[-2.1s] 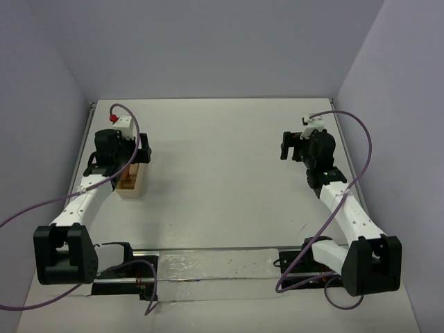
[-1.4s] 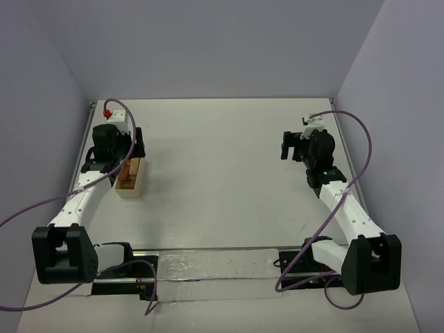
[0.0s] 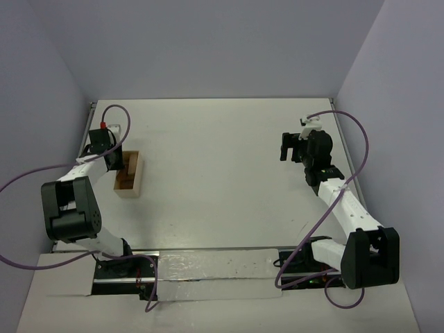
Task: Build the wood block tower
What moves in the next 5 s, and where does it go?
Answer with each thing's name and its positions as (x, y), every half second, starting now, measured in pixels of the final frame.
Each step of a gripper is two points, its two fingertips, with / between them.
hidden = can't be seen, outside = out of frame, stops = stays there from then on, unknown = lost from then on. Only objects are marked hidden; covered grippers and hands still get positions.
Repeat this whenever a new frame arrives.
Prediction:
open wooden box: (129, 174) (143, 174) (159, 174) (170, 173) (178, 170) (184, 169) (180, 164) (180, 163) (179, 158) (182, 136) (151, 153)
long reddish-brown block: (125, 172) hidden hidden hidden hidden hidden hidden hidden hidden (209, 198) (209, 198)
long light wood block: (132, 166) hidden hidden hidden hidden hidden hidden hidden hidden (197, 192) (197, 192)
left gripper: (123, 168)/(117, 169) (139, 165)/(136, 167) (155, 162)/(156, 166) (169, 161)/(170, 168) (182, 163)/(180, 170) (193, 163)/(191, 171) (189, 157)/(187, 166) (189, 156)/(187, 165) (188, 150)/(185, 159) (185, 125)/(183, 131) (150, 145)/(144, 144)
right gripper: (282, 160)/(297, 162) (282, 160)/(297, 162) (282, 160)/(297, 162) (286, 159)/(301, 161) (291, 157)/(306, 160) (291, 157)/(306, 160) (291, 157)/(306, 160) (290, 157)/(305, 160) (290, 158)/(305, 161) (289, 159)/(304, 161) (287, 161)/(303, 163)

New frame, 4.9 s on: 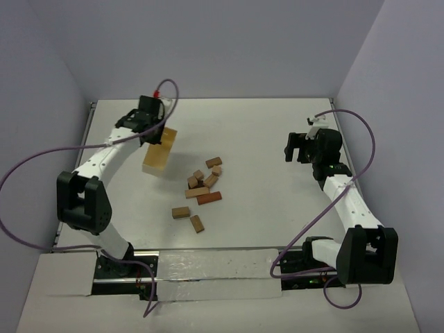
open wooden box: (160, 151) (114, 162) (106, 170) (103, 173) stops
long reddish-brown block: (209, 198) (209, 198) (209, 198) (209, 198) (209, 198) (209, 198) (209, 198) (209, 198) (217, 191) (224, 178) (223, 177)
left gripper: (160, 143)/(154, 142) (109, 153)/(103, 153) (101, 163)/(95, 163) (108, 166)/(89, 165) (114, 149)/(93, 148) (186, 182)/(173, 184) (216, 194)/(206, 200) (219, 194)/(213, 200) (222, 186)/(223, 193) (223, 173)/(231, 177) (221, 172)/(229, 175)

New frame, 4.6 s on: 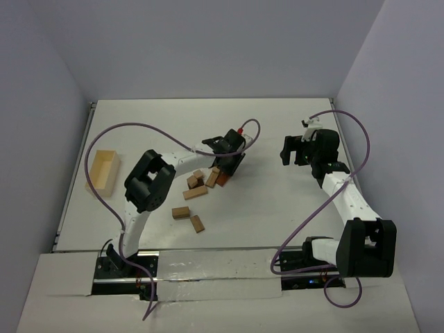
short light wood block: (212, 180) (215, 186) (218, 191) stops
small wood cube: (216, 170) hidden hidden hidden hidden hidden (188, 158) stops
left gripper: (223, 171)/(231, 176) (220, 172)/(229, 175) (217, 174)/(227, 174) (214, 173)/(227, 173) (210, 172)/(230, 170) (194, 170)/(219, 169) (165, 151)/(188, 147) (159, 162)/(182, 159) (156, 162)/(178, 160) (156, 160)/(178, 158) (155, 158)/(178, 156)
right gripper: (284, 164)/(300, 165) (284, 164)/(300, 165) (284, 164)/(300, 165) (284, 165)/(300, 165) (284, 165)/(300, 165) (281, 166)/(297, 166) (242, 182)/(252, 175) (206, 198)/(217, 202) (197, 190)/(209, 201) (200, 191)/(205, 201) (202, 192)/(205, 201)

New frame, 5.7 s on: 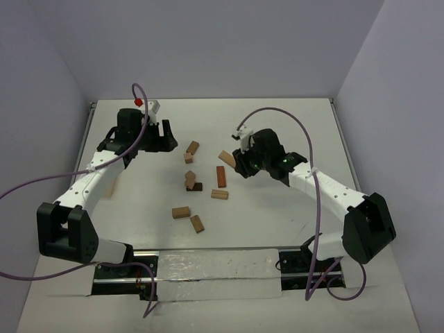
long light wood block: (230, 160) (238, 178) (235, 178) (232, 178) (231, 178) stops
right gripper: (236, 170)/(240, 162) (241, 186)/(247, 182) (232, 186)/(244, 184) (229, 184)/(242, 183) (234, 181)/(242, 180) (235, 180)/(240, 179) (232, 180)/(237, 180) (230, 180)/(235, 179) (228, 179)/(234, 178) stops

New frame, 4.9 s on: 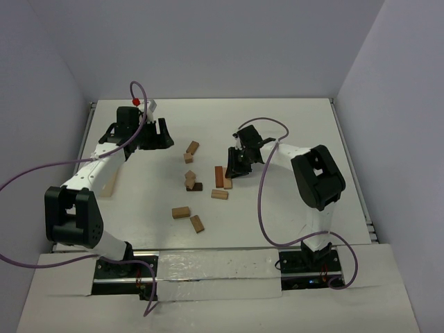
left gripper: (150, 148)/(173, 145) (150, 148)/(173, 145) (150, 148)/(172, 145) (149, 148)/(172, 145) (149, 148)/(172, 145) (149, 148)/(172, 145) (149, 148)/(172, 145) (150, 148)/(173, 145) (150, 148)/(173, 145) (155, 157)/(175, 155) (165, 164)/(180, 161)
right gripper: (226, 178)/(232, 177) (226, 177)/(232, 177) (226, 176)/(231, 176) (225, 175)/(231, 175) (225, 174)/(230, 174) (225, 174)/(230, 174) (223, 174)/(230, 174) (220, 173)/(230, 174) (216, 170)/(232, 173) (217, 160)/(237, 162) (232, 154)/(252, 156)

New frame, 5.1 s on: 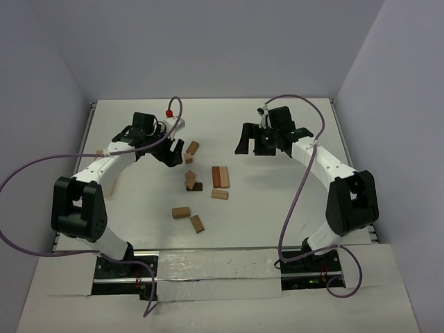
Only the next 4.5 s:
flat brown wood block: (197, 223) (197, 223) (197, 223) (197, 223) hidden hidden hidden hidden (205, 162) hidden
left gripper: (166, 165)/(181, 162) (169, 196)/(185, 194) (170, 208)/(186, 210) (172, 213)/(189, 217) (180, 222)/(199, 217) (187, 227)/(205, 218) (190, 214)/(199, 208) (188, 170)/(191, 161) (201, 169)/(202, 160) (210, 178)/(207, 170)
right gripper: (235, 153)/(255, 155) (240, 156)/(261, 158) (242, 157)/(262, 159) (242, 157)/(262, 160) (243, 157)/(263, 160) (244, 157)/(263, 160) (244, 157)/(264, 160) (247, 155)/(266, 159) (251, 152)/(269, 156) (252, 153)/(271, 157)

